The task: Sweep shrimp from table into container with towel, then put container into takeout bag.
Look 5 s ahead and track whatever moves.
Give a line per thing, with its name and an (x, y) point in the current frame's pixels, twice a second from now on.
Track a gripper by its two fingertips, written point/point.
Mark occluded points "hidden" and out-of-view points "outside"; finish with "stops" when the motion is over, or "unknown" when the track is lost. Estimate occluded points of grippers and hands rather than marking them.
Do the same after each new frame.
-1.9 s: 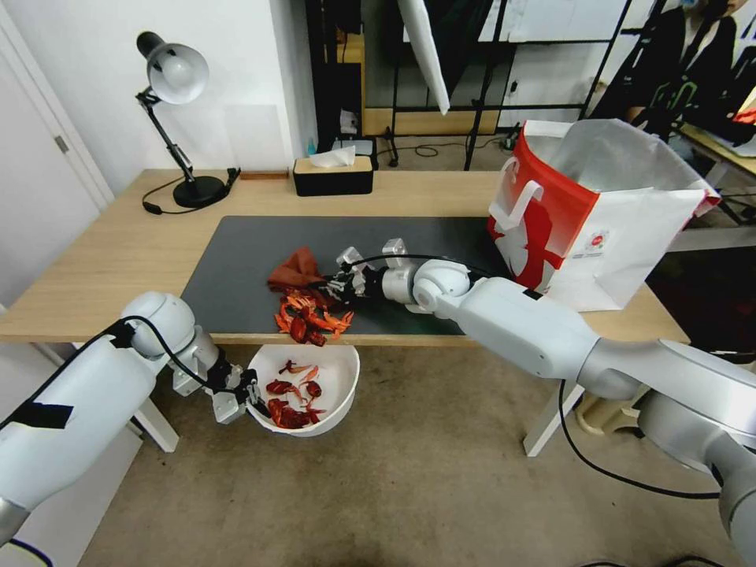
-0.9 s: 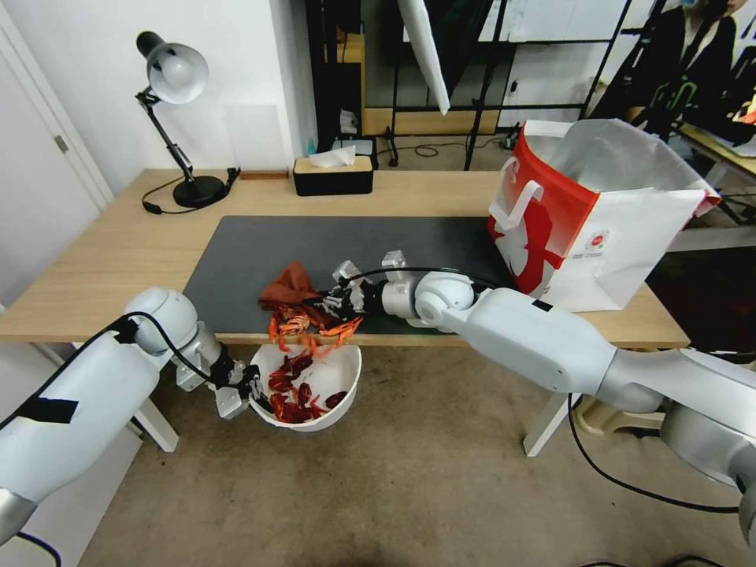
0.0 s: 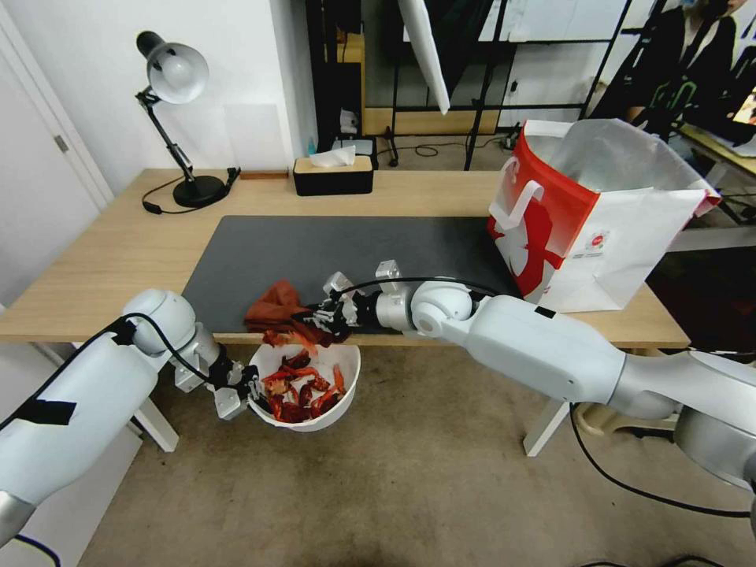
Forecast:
reddish-brown towel: (291, 315) (287, 328) (283, 334) (274, 273) (332, 204) (391, 223) (433, 243) (450, 265) (460, 280) stops
white plastic container: (304, 383) (301, 382) (301, 387) (302, 393) (305, 396) (311, 402) (316, 406) (317, 409) (318, 412) (320, 414) (324, 428)
pile of red shrimp: (301, 384) (302, 389) (301, 397) (302, 404) (304, 408) (310, 416) (315, 422) (317, 426) (318, 428) (319, 430) (324, 444)
robot's left gripper: (268, 411)/(268, 411) (267, 410)/(267, 410) (267, 419)/(267, 419) (268, 427)/(267, 427) (267, 429)/(267, 429) (274, 436)/(274, 436) (280, 444)/(280, 444) (281, 447)/(281, 447) (282, 449)/(281, 449) (285, 447)/(285, 448) (282, 461)/(282, 461)
robot's right gripper: (298, 314)/(297, 316) (298, 327)/(297, 329) (295, 329)/(294, 331) (292, 258)/(291, 259) (311, 221)/(310, 221) (407, 215)/(405, 215) (444, 250)/(442, 250) (462, 270)/(457, 270) (489, 266)/(459, 266) (506, 260)/(459, 263) (524, 296)/(470, 300)

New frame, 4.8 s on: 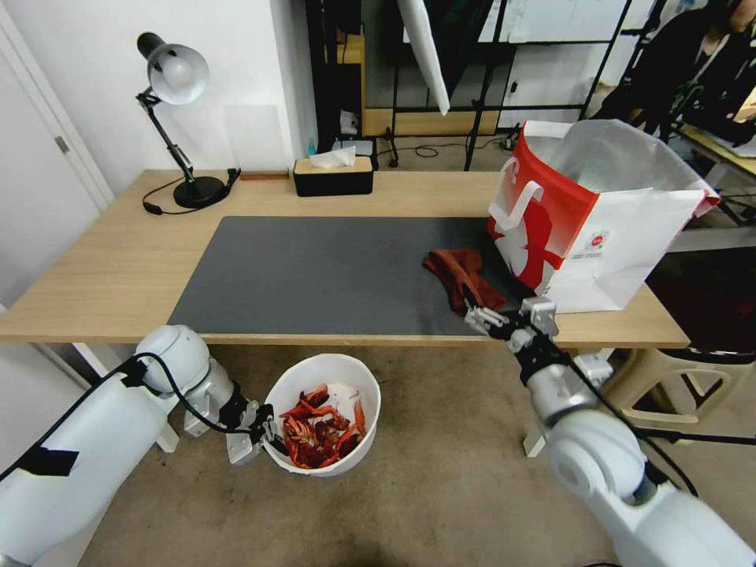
white plastic container: (321, 415) (329, 447) (326, 439) (307, 371) (313, 308) (351, 269) (395, 231) (436, 186) (477, 140) (524, 114) (596, 96)
pile of red shrimp: (320, 431) (329, 463) (327, 456) (310, 390) (315, 329) (349, 290) (390, 252) (428, 209) (466, 165) (510, 140) (575, 124)
robot's left gripper: (284, 452)/(284, 452) (288, 484)/(287, 484) (276, 481)/(275, 481) (262, 423)/(262, 423) (271, 358)/(270, 358) (311, 306)/(310, 306) (357, 272)/(357, 273) (397, 229)/(397, 229) (435, 194)/(434, 194) (454, 184)/(454, 184) (492, 168)/(492, 169)
robot's right gripper: (517, 282)/(466, 286) (532, 312)/(475, 318) (550, 331)/(490, 337) (541, 337)/(481, 345) (538, 339)/(478, 346) (539, 343)/(478, 351) (540, 346)/(479, 352) (542, 343)/(482, 349) (540, 339)/(481, 345) stops

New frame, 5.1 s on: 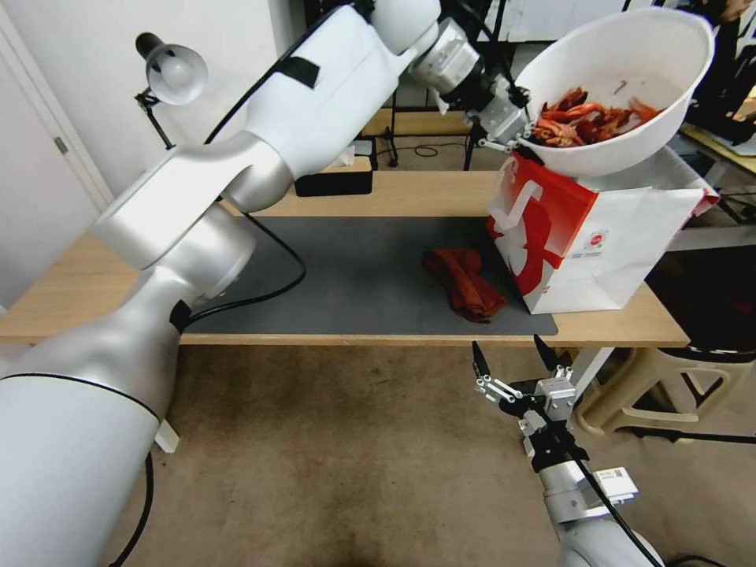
white plastic container: (612, 92) (605, 82) (597, 78) (586, 94) (585, 89) (587, 91) (591, 99) (591, 124) (572, 195) (577, 197) (579, 198)
pile of red shrimp: (589, 120) (587, 110) (583, 106) (574, 123) (575, 119) (578, 122) (582, 130) (585, 138) hidden hidden hidden
robot's left gripper: (507, 167)/(507, 167) (540, 149)/(540, 149) (544, 149)/(544, 150) (536, 167)/(536, 167) (541, 153)/(541, 153) (544, 153)/(543, 153) (546, 172)/(545, 172) (556, 165)/(547, 177) (581, 127)/(550, 174) (640, 53)/(635, 132) (490, 61)/(547, 86)

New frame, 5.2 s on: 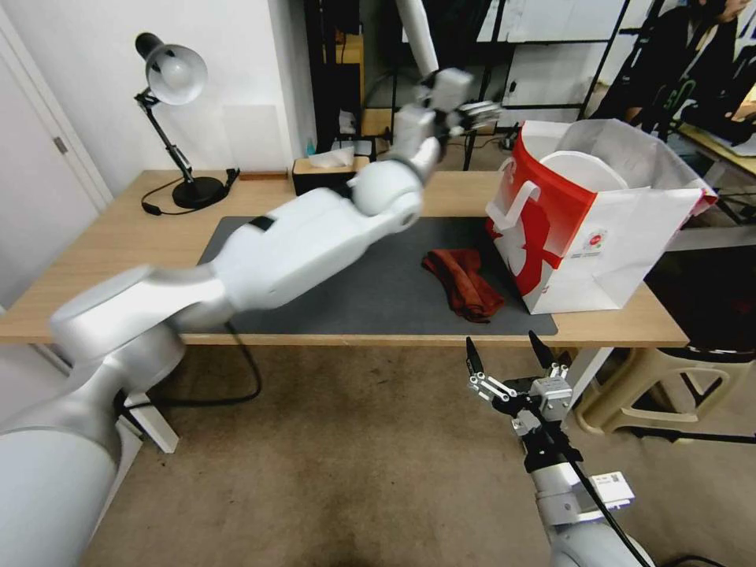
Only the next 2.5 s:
robot's left gripper: (430, 77)/(485, 93) (394, 97)/(446, 111) (285, 144)/(338, 157) (230, 290)/(284, 298) (211, 321)/(268, 327) (211, 319)/(268, 325)
robot's right gripper: (531, 333)/(471, 339) (533, 332)/(472, 338) (534, 330)/(473, 336) (546, 322)/(485, 323) (541, 319)/(481, 321) (539, 321)/(480, 323)

